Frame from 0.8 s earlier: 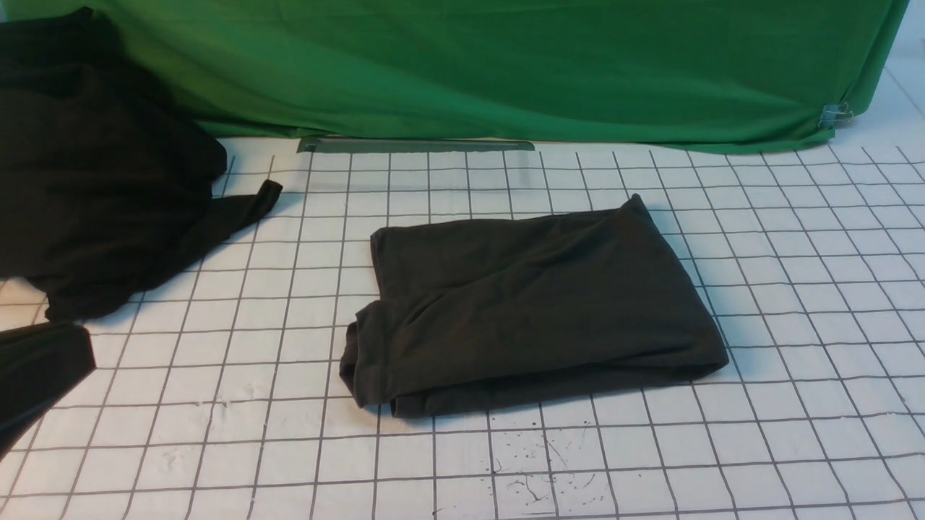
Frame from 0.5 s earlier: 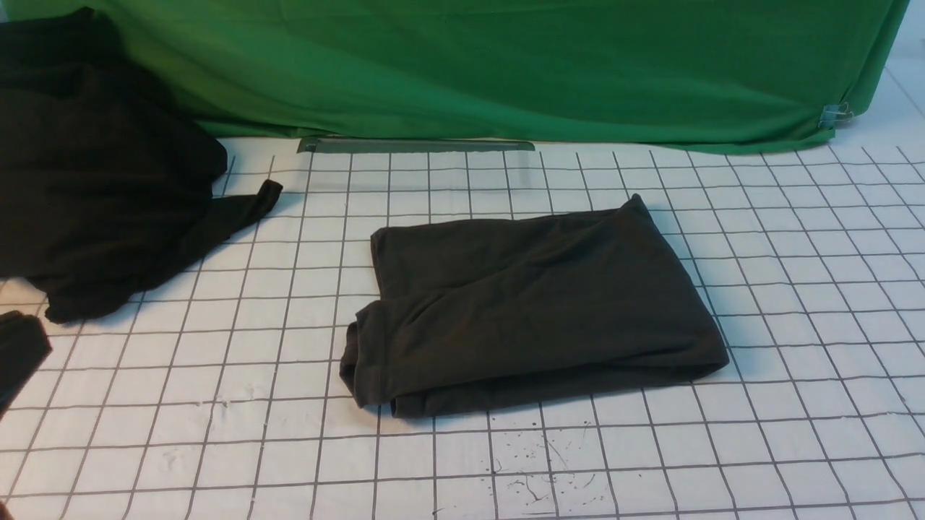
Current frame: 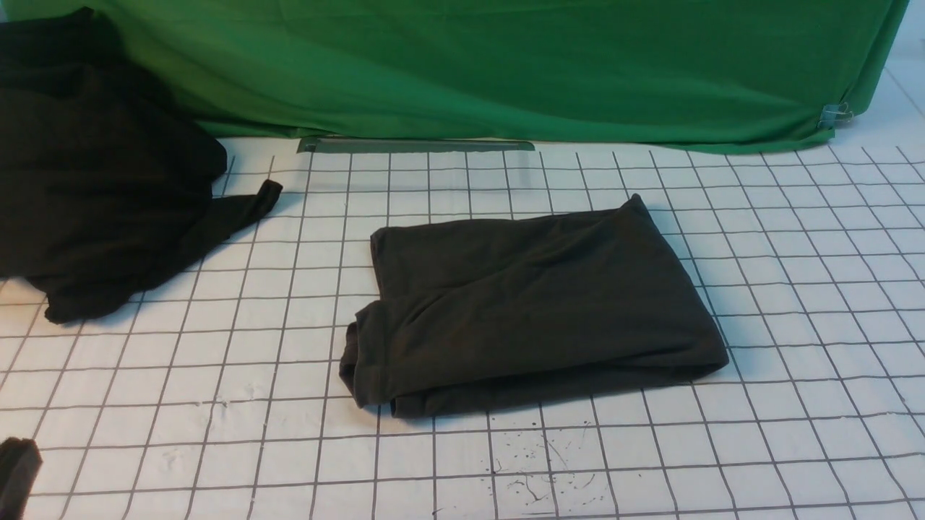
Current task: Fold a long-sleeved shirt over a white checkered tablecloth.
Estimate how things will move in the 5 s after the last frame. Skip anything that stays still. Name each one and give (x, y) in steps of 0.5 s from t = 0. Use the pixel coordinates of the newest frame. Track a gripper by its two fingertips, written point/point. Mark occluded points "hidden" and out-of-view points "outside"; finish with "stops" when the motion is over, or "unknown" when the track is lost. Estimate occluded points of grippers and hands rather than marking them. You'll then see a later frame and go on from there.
robot's left gripper: (15, 449)/(17, 450) (20, 473)/(21, 473) stops

